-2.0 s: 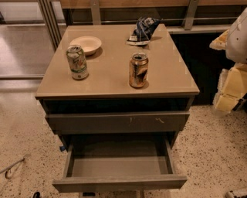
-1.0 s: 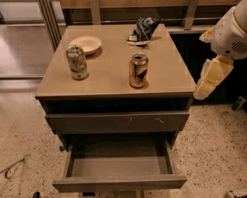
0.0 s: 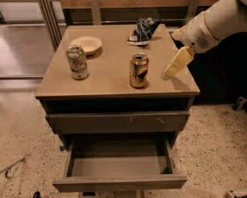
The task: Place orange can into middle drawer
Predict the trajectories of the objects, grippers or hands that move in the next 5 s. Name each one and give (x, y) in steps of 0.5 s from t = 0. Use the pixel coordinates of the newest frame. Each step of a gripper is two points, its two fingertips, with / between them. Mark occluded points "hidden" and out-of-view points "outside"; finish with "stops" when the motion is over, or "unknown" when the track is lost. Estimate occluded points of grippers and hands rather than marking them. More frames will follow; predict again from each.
robot gripper: (164, 77)/(173, 35) (160, 79)/(170, 37) (159, 83)/(169, 43) (151, 82)/(164, 44) (143, 80)/(156, 43) (136, 79)/(148, 43) (131, 80)/(142, 45) (130, 77)/(139, 48) (129, 74)/(136, 51) (129, 73)/(135, 54) (131, 76)/(137, 55)

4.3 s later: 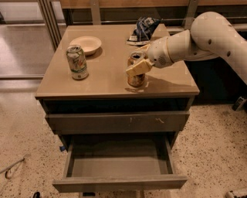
orange can: (137, 69) (139, 72) (142, 74) (143, 79) (142, 89) (142, 105) (143, 123) (144, 137) (143, 147) (142, 154) (140, 157)
robot gripper: (128, 72)/(134, 53) (130, 75)/(136, 55) (132, 78)/(139, 57) (133, 83)/(140, 62) (132, 94)/(138, 72) (131, 109)/(136, 88) (133, 128)/(137, 107) (135, 144)/(138, 123) (136, 155)/(138, 136) (135, 162)/(137, 144) (134, 165)/(135, 147)

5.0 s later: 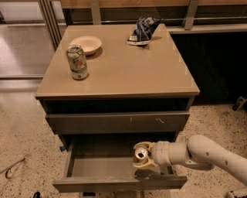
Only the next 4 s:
orange can: (140, 157) (136, 157) (132, 158) (128, 159) (127, 158) (126, 158) stops
robot gripper: (134, 165)/(135, 147) (130, 166)/(131, 148) (126, 166)/(127, 150) (123, 167)/(123, 151) (122, 167)/(122, 151) (121, 166)/(121, 151) stops

